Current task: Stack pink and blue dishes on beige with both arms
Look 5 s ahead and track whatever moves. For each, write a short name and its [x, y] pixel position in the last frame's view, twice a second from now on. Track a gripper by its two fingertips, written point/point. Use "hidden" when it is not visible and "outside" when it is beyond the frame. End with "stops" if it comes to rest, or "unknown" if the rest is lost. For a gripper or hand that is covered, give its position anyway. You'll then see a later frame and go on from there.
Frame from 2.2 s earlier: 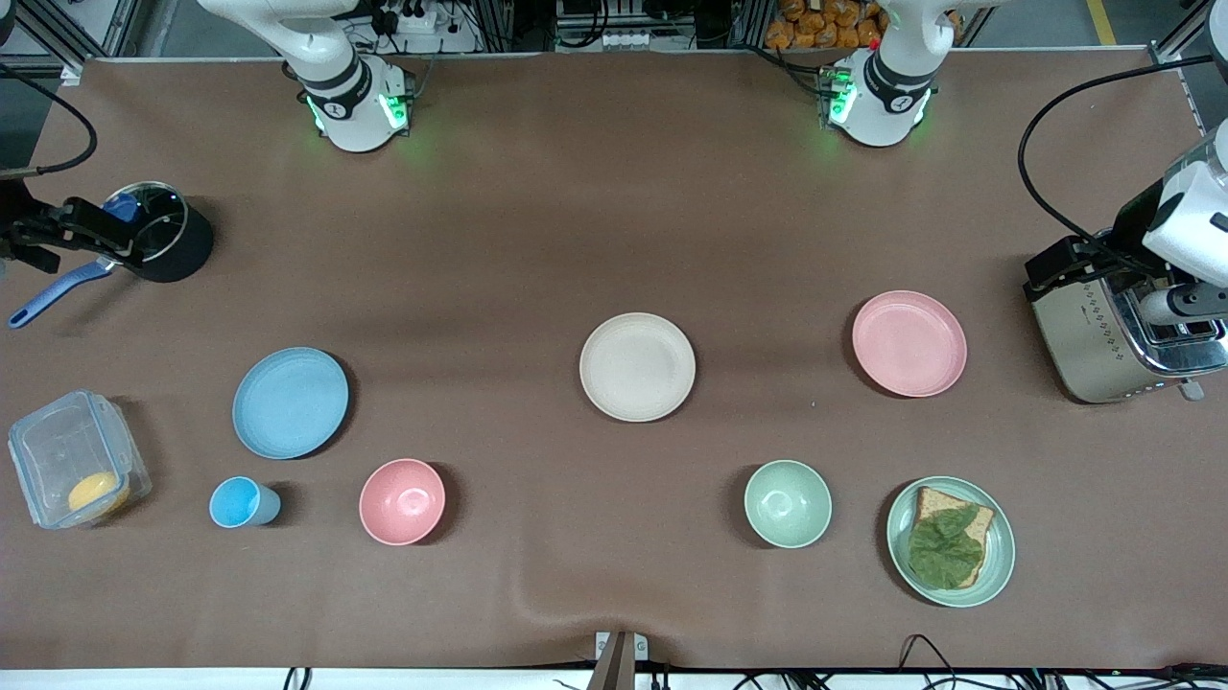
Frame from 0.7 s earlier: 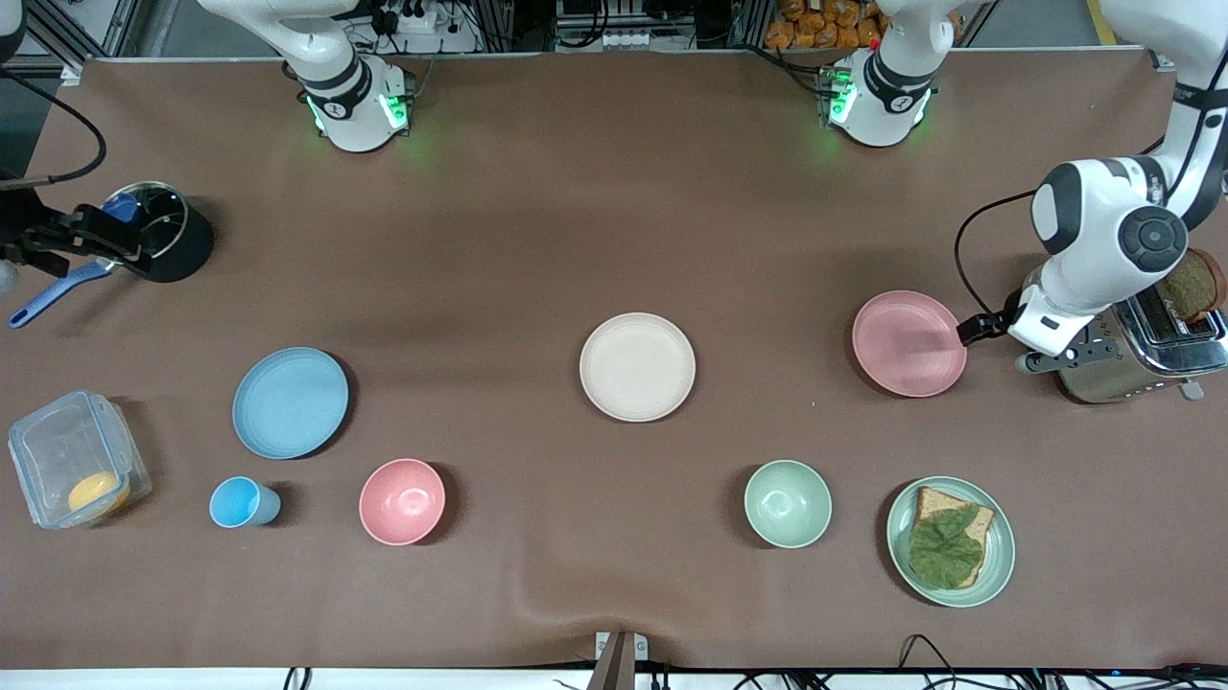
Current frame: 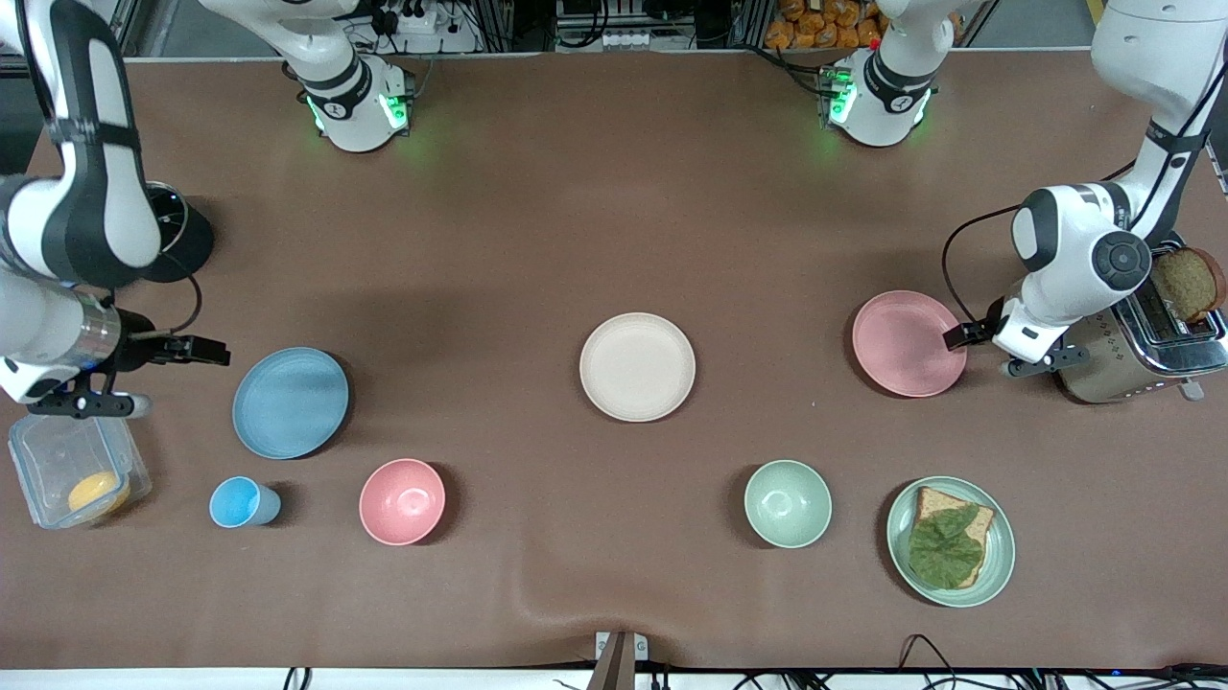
pink plate: [909, 343] [913, 345] [889, 378] [823, 397] [765, 388] [711, 376] [656, 364] [644, 365] stops
robot's left gripper: [951, 347]/[995, 337] [957, 352]/[978, 348] [956, 372]/[958, 371] [892, 390]/[895, 390] [742, 364]/[745, 364] [716, 354]/[719, 354] [704, 350]/[707, 349] [694, 353]/[697, 353] [694, 356]/[696, 356] [687, 363]/[703, 359] [801, 379]/[857, 355]
robot's right gripper: [166, 358]/[224, 359] [183, 390]/[235, 394] [181, 399]/[232, 402] [180, 402]/[231, 404] [178, 404]/[229, 406] [206, 407]/[253, 410] [226, 408]/[252, 410] [239, 410]/[242, 410] [232, 404]/[234, 404] stops

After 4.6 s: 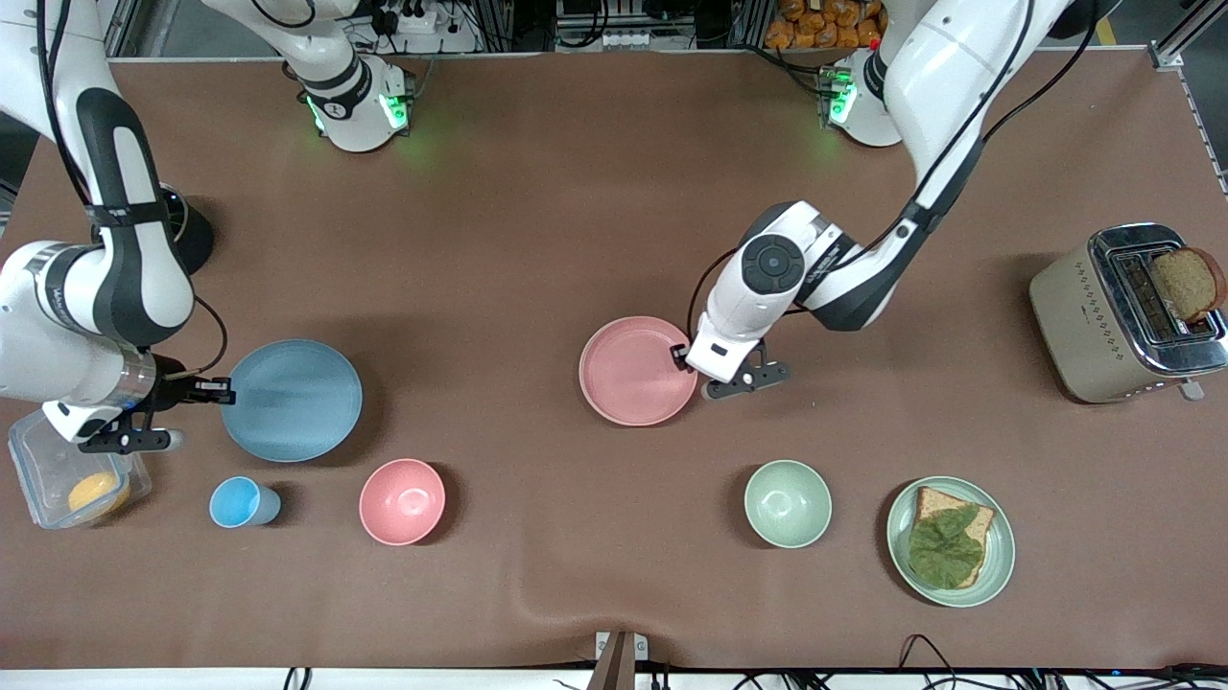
blue plate: [292, 401] [295, 397] [357, 390] [467, 373] [591, 358] [644, 356] [641, 362] stops
robot's left gripper: [688, 366]/[709, 360] [828, 377]/[886, 351] [971, 381]/[1037, 358] [1065, 342]/[1141, 321] [1062, 331]/[1140, 310] [1057, 326]/[1135, 306] [1050, 307]/[1120, 293] [1050, 288]/[1126, 274] [1043, 278]/[1121, 266] stops
robot's right gripper: [228, 398]/[230, 398] [231, 395]/[234, 395] [270, 390]/[273, 390] [408, 357]/[411, 358] [545, 340]/[547, 341] [594, 331]/[596, 332] [592, 335]/[594, 336] [585, 336]/[592, 340] [493, 339]/[532, 357] [322, 357]/[371, 366] [233, 353]/[283, 353]

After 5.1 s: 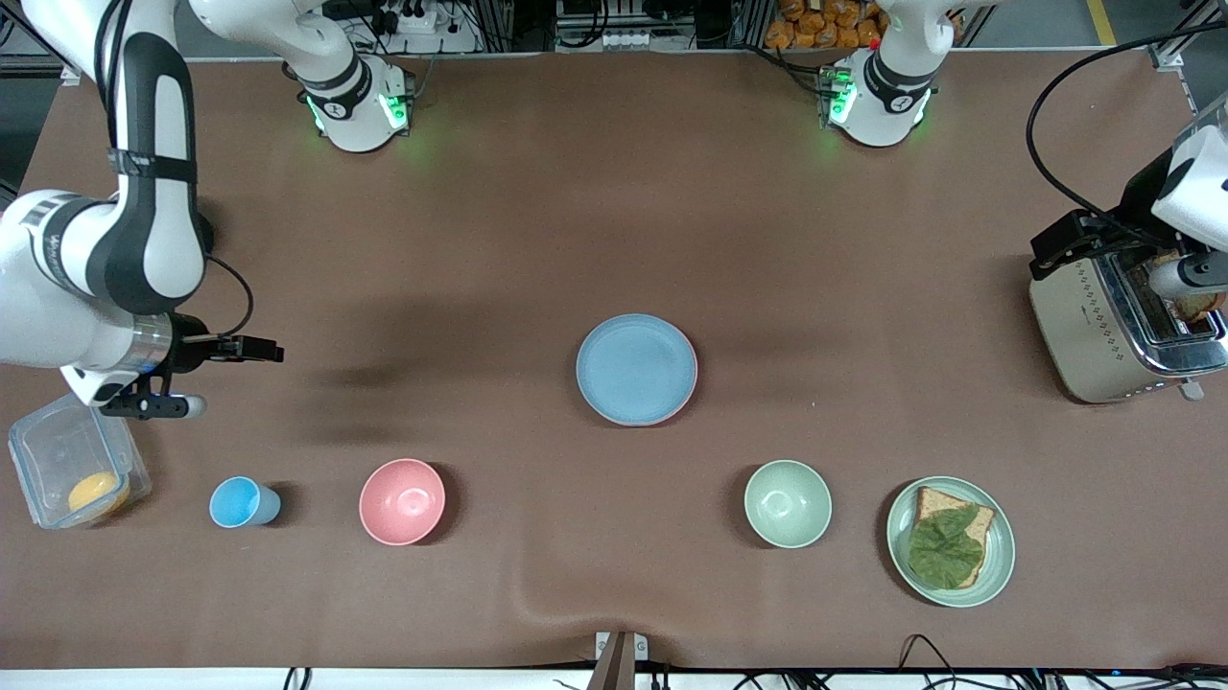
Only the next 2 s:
robot's right gripper: [227, 355]/[279, 355] [185, 358]/[243, 355] [168, 338]/[231, 333] [89, 296]/[161, 290] [79, 263]/[153, 259]

